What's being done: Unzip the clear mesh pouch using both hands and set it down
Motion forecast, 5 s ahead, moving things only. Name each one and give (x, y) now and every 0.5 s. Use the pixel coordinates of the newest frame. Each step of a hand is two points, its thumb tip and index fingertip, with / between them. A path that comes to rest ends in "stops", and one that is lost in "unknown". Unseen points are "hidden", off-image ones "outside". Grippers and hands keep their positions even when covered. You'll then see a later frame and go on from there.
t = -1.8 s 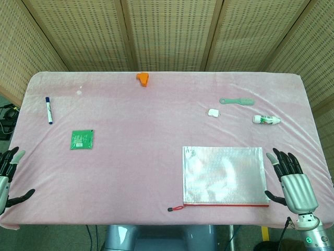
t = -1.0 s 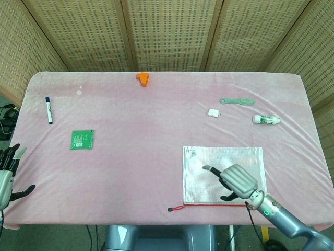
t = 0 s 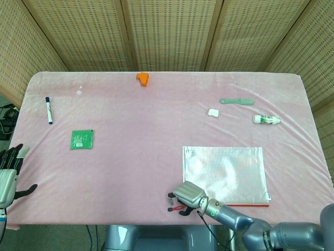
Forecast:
clear mesh pouch with red zipper: (225, 176) (225, 176) (225, 176) (225, 176) (225, 176) (217, 174) (206, 173) (186, 174) (177, 174) stops
left robot hand: (37, 185)/(29, 147) (36, 185)/(28, 147) (35, 185)/(27, 146) (35, 185)/(26, 146) (35, 185)/(26, 146) (34, 184)/(25, 146) (34, 184)/(24, 146) (34, 183)/(24, 145) (50, 177)/(43, 140) (103, 168)/(107, 133) (132, 173)/(142, 142)
right robot hand: (180, 212)/(172, 204) (177, 212)/(171, 207) (174, 212)/(171, 209) (173, 210)/(172, 210) (173, 209)/(172, 209) (169, 194)/(168, 194) (162, 181)/(162, 180) (147, 173)/(147, 171) (141, 168)/(142, 167) (146, 164)/(147, 162) (148, 160)/(149, 158)

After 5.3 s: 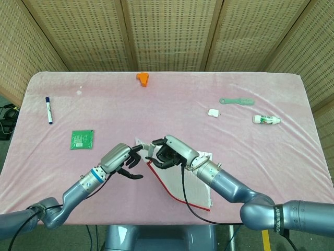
clear mesh pouch with red zipper: (177, 173) (181, 172) (179, 173) (176, 176) (173, 174) (173, 172) (175, 172) (176, 167) (175, 158) (167, 146) (154, 132)
left robot hand: (142, 176)/(151, 148) (154, 171)/(158, 151) (147, 161)/(154, 155) (145, 153)/(150, 152) (145, 149)/(150, 149) (146, 149)/(151, 150) (148, 146)/(153, 146) (151, 143)/(155, 147) (150, 137)/(155, 142) (140, 126)/(146, 131) (123, 116)/(129, 121)
right robot hand: (149, 158)/(150, 156) (156, 159)/(154, 156) (159, 156)/(158, 154) (164, 154)/(163, 152) (166, 162)/(165, 161) (164, 166)/(162, 168) (162, 167)/(159, 169) (162, 170)/(160, 172) (165, 171)/(163, 174) (172, 171)/(170, 173) (183, 167)/(181, 168)

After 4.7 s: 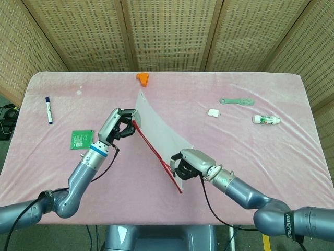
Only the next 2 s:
clear mesh pouch with red zipper: (162, 141) (149, 127) (142, 124) (147, 135) (145, 145)
left robot hand: (134, 121)/(140, 126) (115, 112)/(122, 117) (105, 110)/(112, 114) (102, 111)/(107, 96) (88, 127)/(83, 91)
right robot hand: (175, 170)/(173, 172) (189, 165)/(187, 166) (199, 162)/(197, 162) (207, 166)/(200, 145) (223, 168)/(213, 132)

